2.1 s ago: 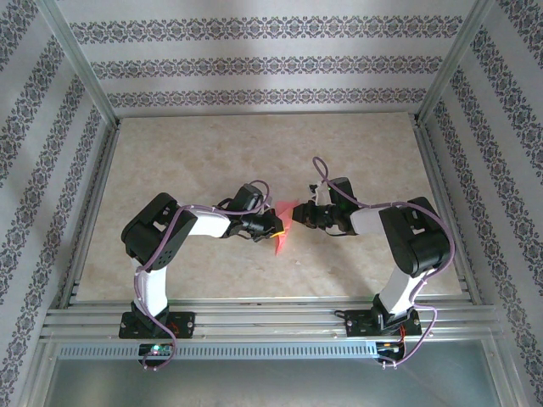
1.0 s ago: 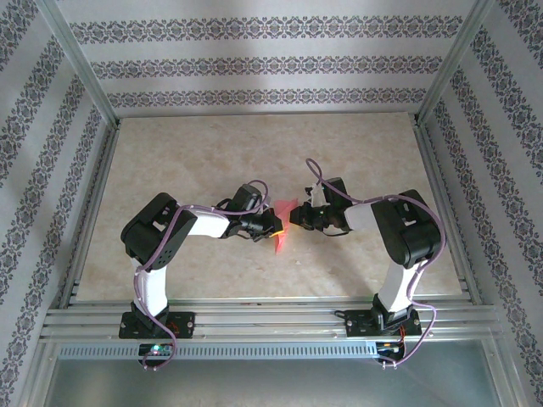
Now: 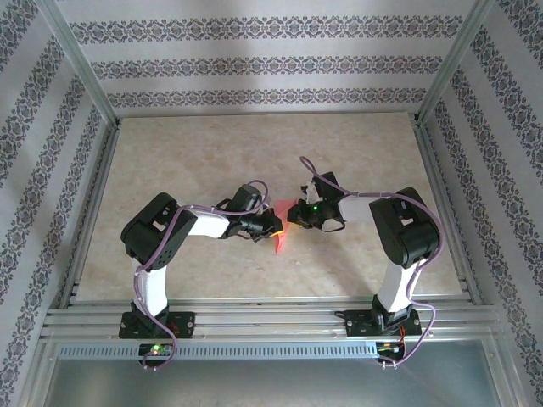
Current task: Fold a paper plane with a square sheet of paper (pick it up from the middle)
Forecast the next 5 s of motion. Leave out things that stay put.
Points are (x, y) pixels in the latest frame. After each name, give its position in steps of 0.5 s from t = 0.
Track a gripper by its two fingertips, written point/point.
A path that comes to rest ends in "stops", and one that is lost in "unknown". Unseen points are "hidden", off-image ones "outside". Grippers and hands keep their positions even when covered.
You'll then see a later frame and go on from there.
robot's left gripper: (283, 230)/(283, 230) (279, 233)/(283, 231) (279, 236)/(283, 233) (279, 240)/(282, 238) (278, 243)/(281, 241) (272, 242)/(280, 240) (276, 242)/(280, 241) (278, 245)/(279, 245) (279, 247)/(282, 246) (280, 249)/(281, 248) (275, 239)/(281, 238)

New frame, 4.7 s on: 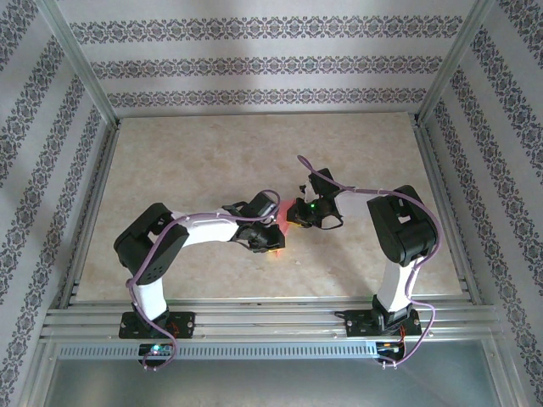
robot's left gripper: (278, 248)/(282, 247) (281, 236)/(284, 235) (284, 239)/(285, 238) (283, 243)/(285, 242) (284, 244)/(285, 243) (282, 246)/(283, 246) (281, 249)/(282, 249) (278, 256)/(279, 256) (275, 248)/(276, 248) (282, 239)/(282, 239) (280, 242)/(280, 242)

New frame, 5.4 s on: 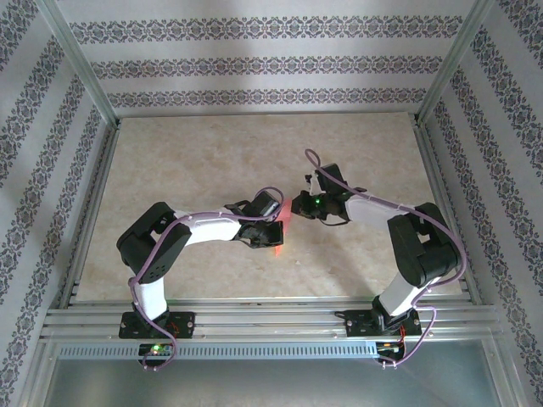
robot's right gripper: (291, 210)/(293, 210) (285, 228)/(286, 228) (282, 225)/(282, 225) (281, 224)/(282, 224) (285, 212)/(285, 212) (294, 194)/(295, 194) (294, 201)/(294, 201) (280, 216)/(280, 216) (282, 205)/(282, 205) (285, 197)/(285, 197) (301, 180)/(302, 181)

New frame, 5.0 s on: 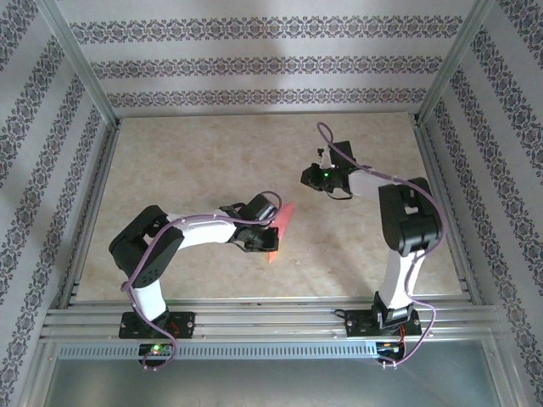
pink folded paper: (279, 225) (279, 225) (279, 225) (278, 225) (273, 224) (252, 218) (231, 213) (243, 219) (249, 222) stops
robot's left gripper: (274, 248)/(276, 248) (240, 210)/(260, 206) (201, 219)/(228, 210) (199, 222)/(226, 213) (200, 223)/(226, 214) (187, 224)/(211, 210) (196, 225)/(217, 212) (223, 223)/(234, 216) (242, 218)/(251, 213) (235, 222)/(247, 215) (235, 224)/(248, 217)
robot's right gripper: (301, 180)/(303, 181) (301, 192)/(314, 197) (274, 216)/(292, 219) (279, 222)/(290, 225) (290, 225)/(290, 225) (253, 206)/(253, 207) (246, 208)/(246, 208) (259, 217)/(259, 217) (259, 216)/(259, 216) (263, 220)/(263, 220) (264, 219)/(264, 219)

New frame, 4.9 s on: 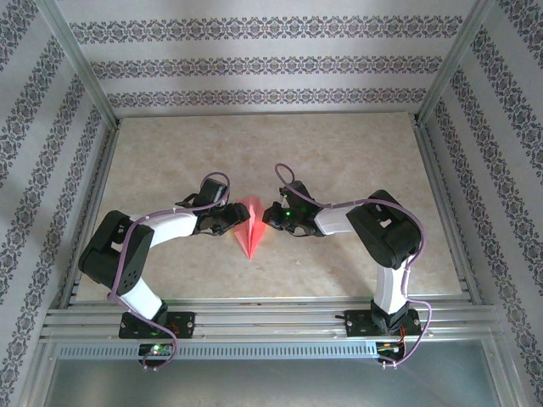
robot's left gripper: (234, 225)/(247, 217) (243, 229)/(256, 223) (240, 230)/(256, 225) (237, 227)/(254, 223) (246, 238)/(262, 235) (246, 237)/(261, 235) (245, 235)/(251, 235) (245, 229)/(245, 229) stops
robot's right gripper: (264, 219)/(264, 219) (264, 219)/(264, 219) (264, 219)/(264, 219) (263, 220)/(264, 220) (264, 220)/(264, 220) (263, 219)/(264, 220) (262, 216)/(266, 219) (281, 201)/(295, 208) (303, 200)/(321, 209) stops

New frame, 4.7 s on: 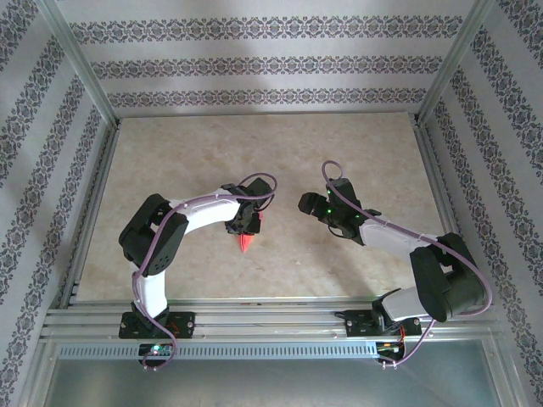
pink folded paper: (248, 217) (247, 213) (252, 180) (256, 155) (255, 160) stops
robot's left gripper: (242, 231)/(248, 231) (244, 226)/(246, 226) (254, 183)/(255, 184) (251, 168)/(253, 168) (250, 176)/(254, 176) (248, 176)/(256, 176) (248, 173)/(257, 173) (234, 156)/(250, 155) (147, 185)/(180, 175) (130, 213)/(161, 202) (146, 198)/(176, 193)
robot's right gripper: (303, 202)/(321, 211) (304, 202)/(323, 211) (311, 196)/(331, 206) (313, 196)/(334, 206) (314, 197)/(335, 208) (313, 197)/(334, 208) (313, 197)/(334, 208) (320, 187)/(344, 198) (350, 173)/(382, 180) (369, 188)/(400, 195) (358, 186)/(388, 188)

